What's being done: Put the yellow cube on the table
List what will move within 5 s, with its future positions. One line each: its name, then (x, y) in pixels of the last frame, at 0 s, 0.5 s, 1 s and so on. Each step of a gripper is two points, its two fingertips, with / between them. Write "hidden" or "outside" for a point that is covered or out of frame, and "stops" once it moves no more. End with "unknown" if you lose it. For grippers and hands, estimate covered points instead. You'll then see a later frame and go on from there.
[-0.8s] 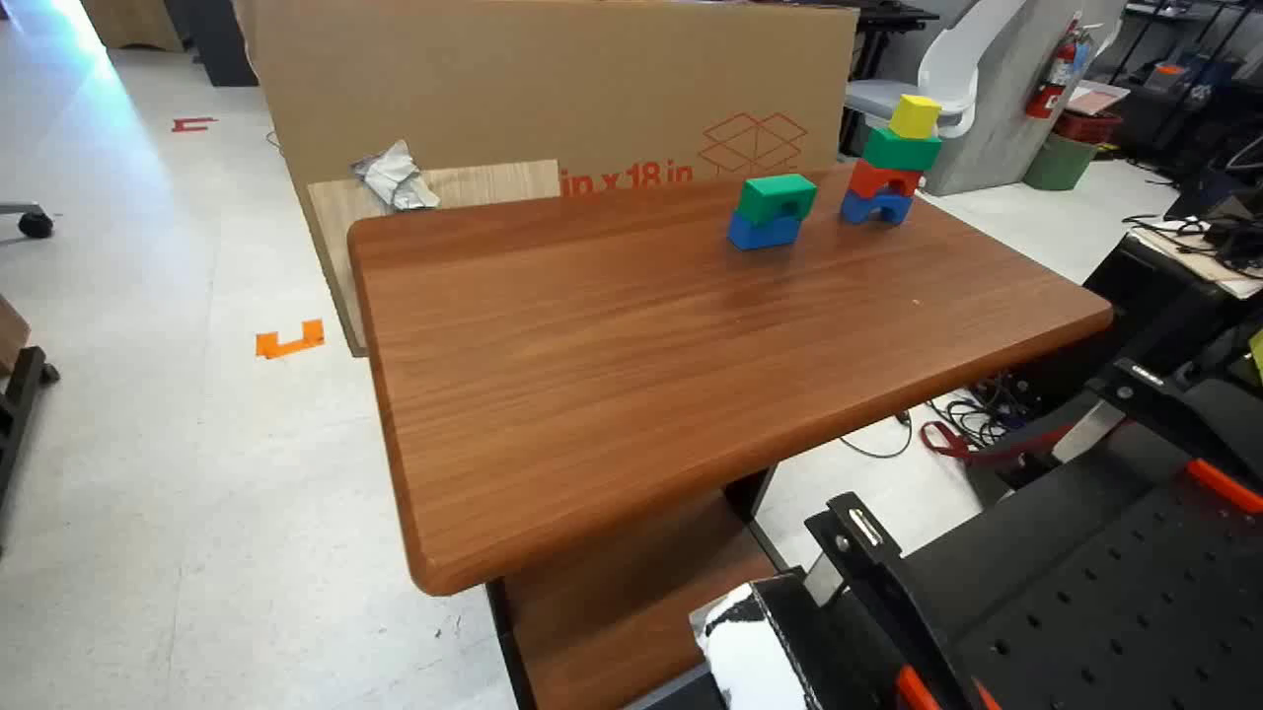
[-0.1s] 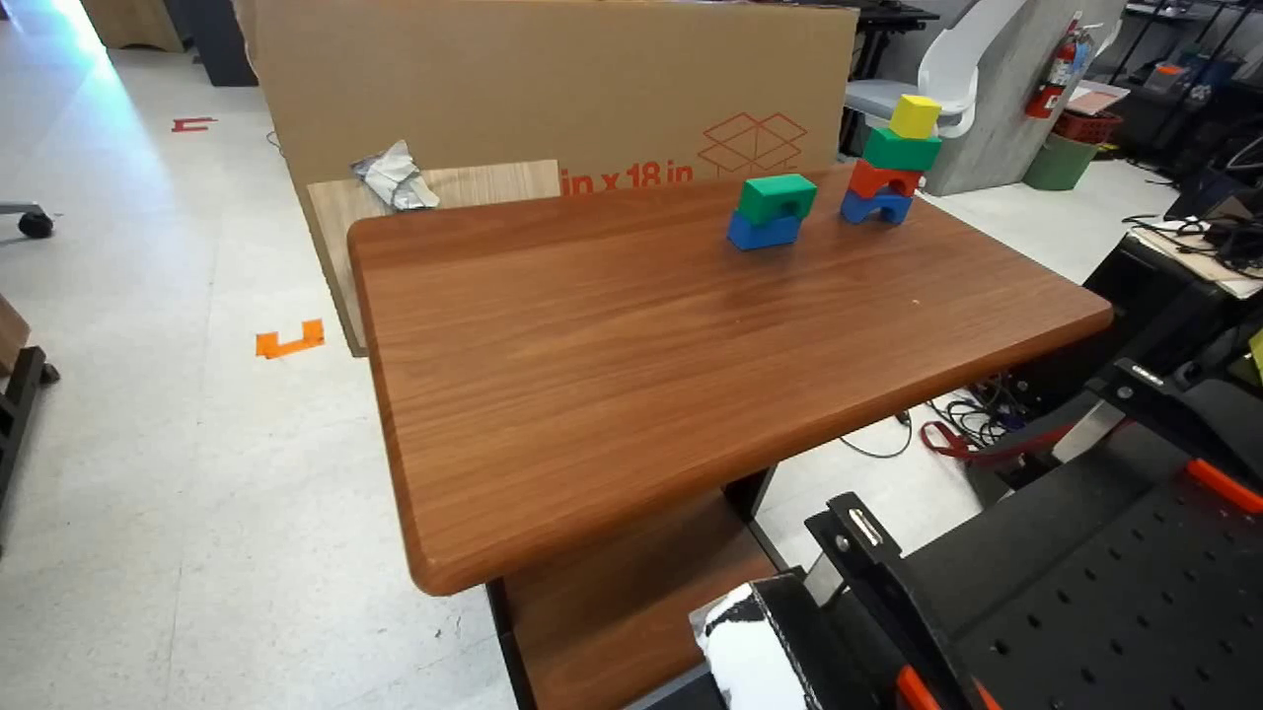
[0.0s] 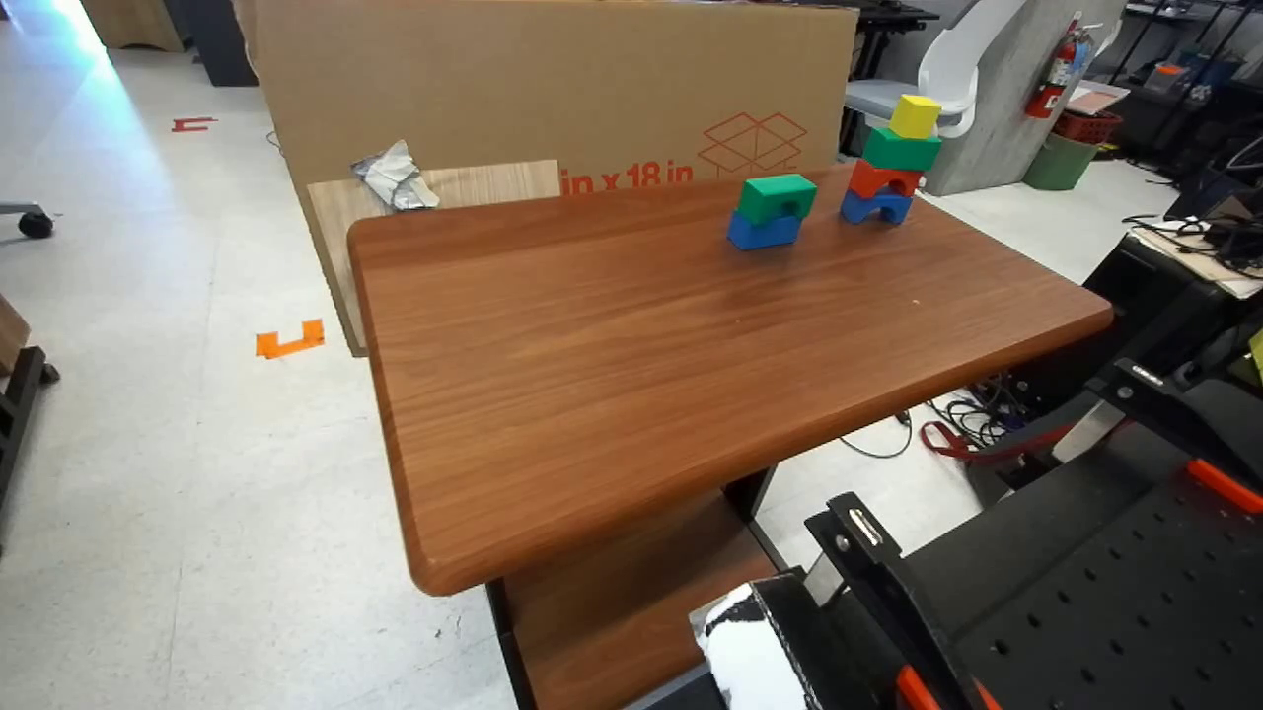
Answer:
black robot gripper: outside outside outside outside outside outside outside (895, 89)/(989, 92) (883, 111)/(962, 112) (891, 122)/(938, 122) (897, 114)/(933, 113)

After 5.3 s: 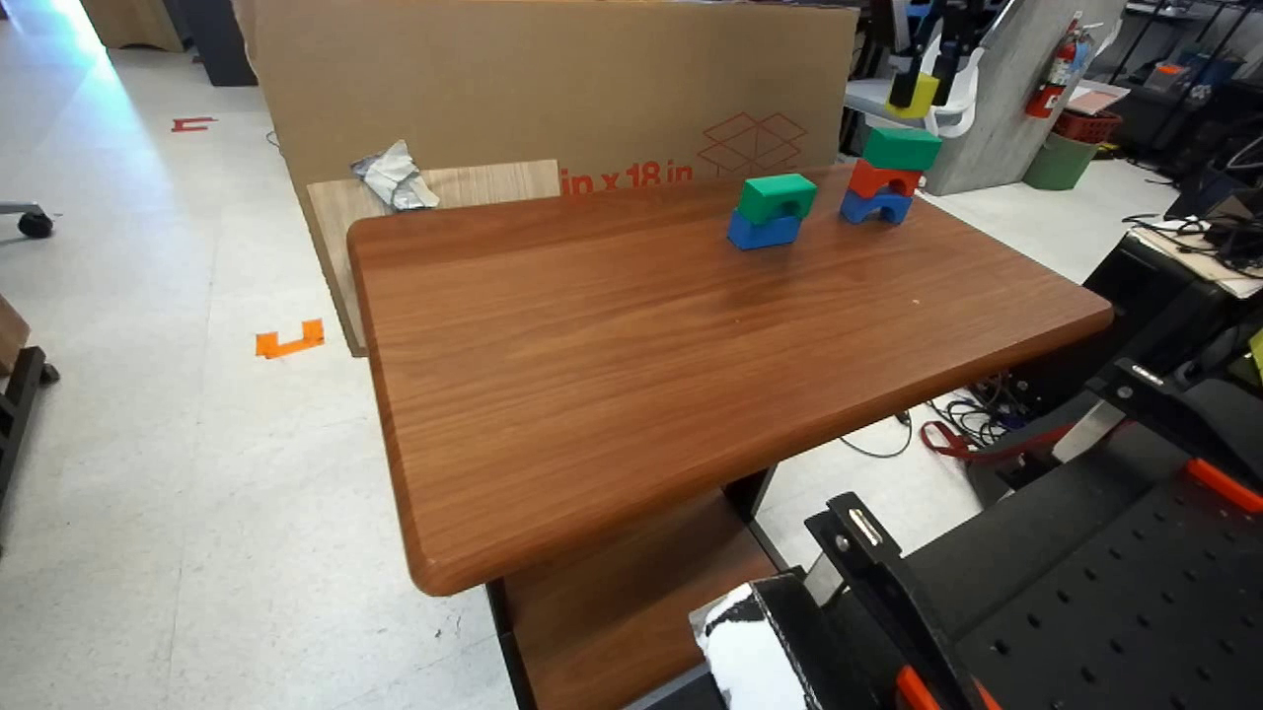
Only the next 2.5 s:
yellow cube: (912, 97) (922, 167) (909, 220) (903, 247) (902, 267) (902, 280)
black robot gripper: (898, 106)/(935, 105) (913, 182)/(950, 175) (902, 237)/(940, 226) (894, 252)/(941, 234) (888, 255)/(950, 229) (884, 256)/(955, 225)

